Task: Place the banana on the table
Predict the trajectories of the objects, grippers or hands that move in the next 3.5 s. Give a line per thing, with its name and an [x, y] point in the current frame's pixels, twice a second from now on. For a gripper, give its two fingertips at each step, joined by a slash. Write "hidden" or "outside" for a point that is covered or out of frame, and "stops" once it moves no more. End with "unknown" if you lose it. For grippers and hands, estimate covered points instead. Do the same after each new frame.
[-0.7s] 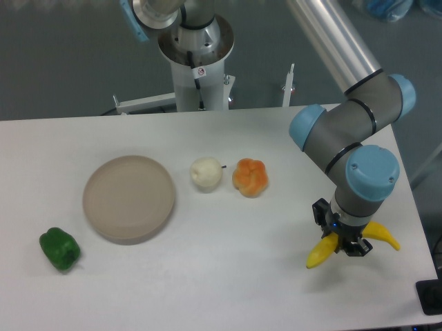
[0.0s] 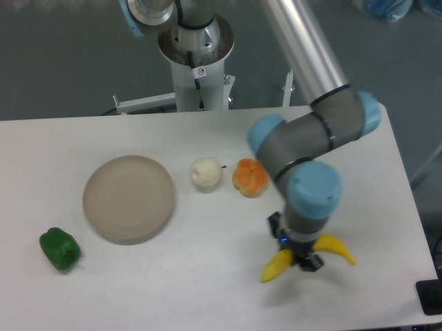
yellow banana: [308, 253] [242, 260] [185, 268] [166, 275] stops
gripper: [293, 259]/[289, 253] [220, 269]/[216, 263] [171, 273]/[167, 265] [159, 283]/[148, 262] [194, 291]/[172, 259] [287, 280]/[257, 252] [340, 265]/[310, 235] [362, 256]/[334, 225]

